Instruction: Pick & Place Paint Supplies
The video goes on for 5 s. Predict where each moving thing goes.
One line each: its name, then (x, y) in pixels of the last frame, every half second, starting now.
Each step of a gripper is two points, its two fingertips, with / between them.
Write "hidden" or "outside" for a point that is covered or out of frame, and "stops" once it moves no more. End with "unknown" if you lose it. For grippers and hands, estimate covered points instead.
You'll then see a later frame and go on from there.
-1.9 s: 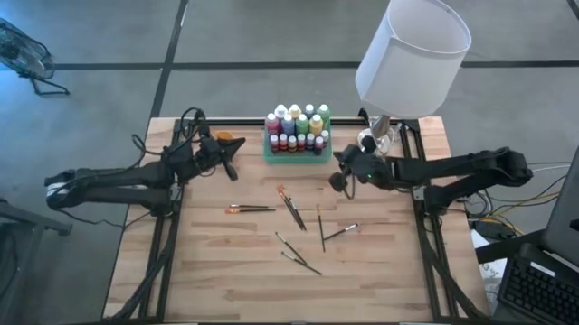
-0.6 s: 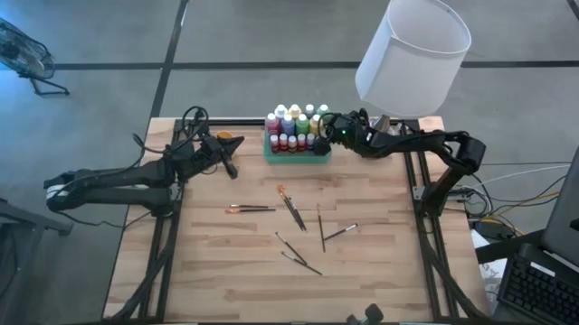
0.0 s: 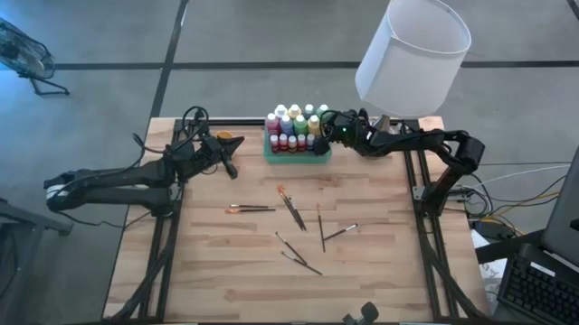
robot's right gripper: (321, 125)/(321, 125) (322, 123)/(322, 123) (324, 120)/(324, 120) (327, 145)/(327, 145) (319, 153)/(319, 153) (320, 151)/(320, 151) (319, 150)/(319, 150) (319, 151)/(319, 151) (323, 158)/(323, 158) (335, 158)/(335, 158) (354, 169)/(354, 169)

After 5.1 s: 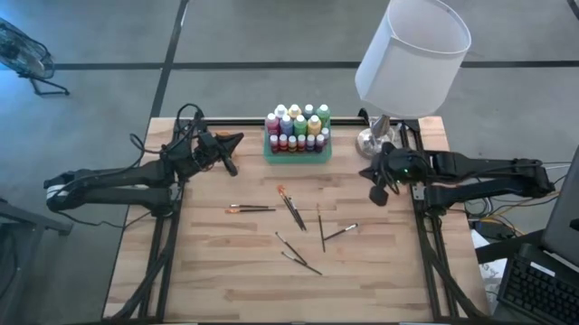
robot's left gripper: (242, 133)/(242, 134) (242, 135)/(243, 135) (243, 136)/(243, 136) (246, 143)/(246, 143) (248, 148)/(248, 148) (248, 149)/(248, 149) (247, 152)/(247, 153) stops
robot's right gripper: (359, 173)/(359, 173) (363, 192)/(363, 192) (363, 193)/(363, 193) (361, 194)/(361, 193) (358, 201)/(358, 191) (362, 213)/(361, 199) (361, 219)/(360, 207) (359, 228)/(358, 218) (357, 232)/(356, 223) (357, 229)/(357, 227) (364, 225)/(364, 225)

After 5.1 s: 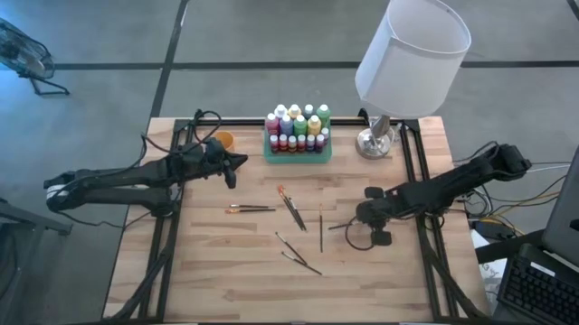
black paintbrush with silver ferrule: (346, 225) (333, 212) (326, 227) (311, 225) (307, 227) (306, 227) (304, 222) (302, 219) (303, 218) (303, 216) (297, 205)
robot's left gripper: (246, 156)/(247, 157) (254, 172)/(258, 176) (270, 186)/(272, 188) (291, 200)/(293, 201) (310, 211)/(312, 213) (316, 213)/(318, 215) (318, 213)/(319, 215) (318, 214)/(318, 215) (318, 214)/(318, 215) (318, 214)/(318, 215) (319, 201)/(319, 202)
robot's right gripper: (364, 223)/(364, 223) (350, 205)/(350, 205) (341, 211)/(341, 211) (328, 208)/(328, 208) (323, 212)/(323, 212) (323, 211)/(323, 211) (321, 206)/(321, 206) (321, 205)/(321, 205) (321, 205)/(321, 205) (322, 205)/(321, 202) (342, 200)/(345, 189)

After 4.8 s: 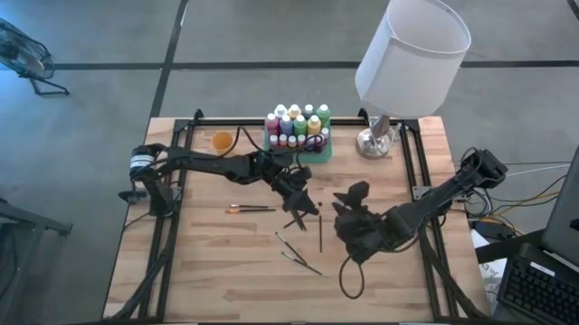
black paintbrush with silver ferrule: (303, 216) (289, 193) (275, 170) (259, 150) (232, 146) (220, 139) (216, 134) (218, 135) (221, 138) (223, 142) (225, 143)
robot's left gripper: (318, 212)/(318, 212) (315, 187)/(315, 188) (306, 160)/(307, 162) (273, 139)/(274, 140) (232, 122)/(234, 123) (215, 117)/(217, 117) (212, 112)/(213, 112) (217, 116)/(219, 117) (222, 121)/(223, 121) (224, 125)/(226, 125) (225, 127)/(227, 128)
robot's right gripper: (332, 202)/(333, 194) (347, 198)/(352, 187) (348, 196)/(354, 185) (348, 194)/(354, 185) stops

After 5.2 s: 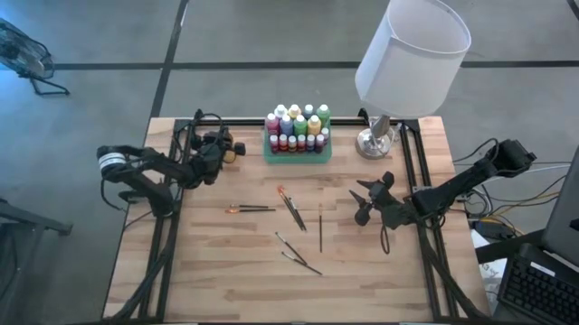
robot's left gripper: (224, 127)/(227, 128) (226, 122)/(229, 123) (229, 112)/(232, 113) (247, 126)/(249, 128) (252, 135)/(254, 138) stops
robot's right gripper: (349, 191)/(356, 182) (350, 190)/(355, 182) (350, 189)/(355, 183) (344, 194)/(347, 189) (329, 197)/(334, 191) (317, 199)/(326, 193) (317, 200)/(325, 196) (316, 203)/(325, 200) (314, 208)/(322, 204) stops

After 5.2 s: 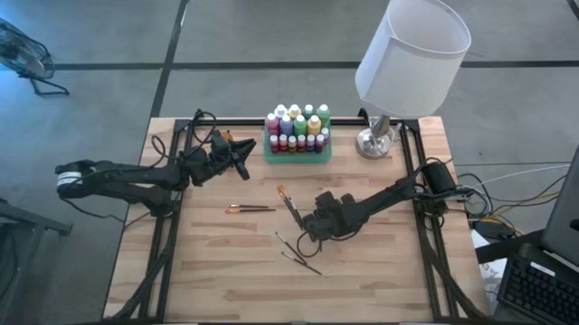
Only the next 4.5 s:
thin paintbrush with orange bristles: (320, 228) (320, 228) (319, 228) (318, 226) (316, 225) (314, 222) (309, 215) (294, 215) stops
robot's left gripper: (253, 139)/(255, 142) (253, 140)/(255, 142) (253, 140)/(255, 142) (253, 140)/(255, 142) (253, 140)/(255, 142) (253, 138)/(255, 140) (254, 141)/(259, 148) (255, 140)/(263, 153) (266, 153)/(266, 170) (278, 172)/(272, 191)
robot's right gripper: (318, 207)/(324, 205) (320, 206)/(321, 206) (320, 208)/(320, 208) (319, 208)/(319, 208) (316, 208)/(316, 208) (311, 204)/(311, 204) (312, 197)/(312, 197) (290, 205)/(290, 205) (281, 216)/(281, 216) (282, 215)/(282, 215)

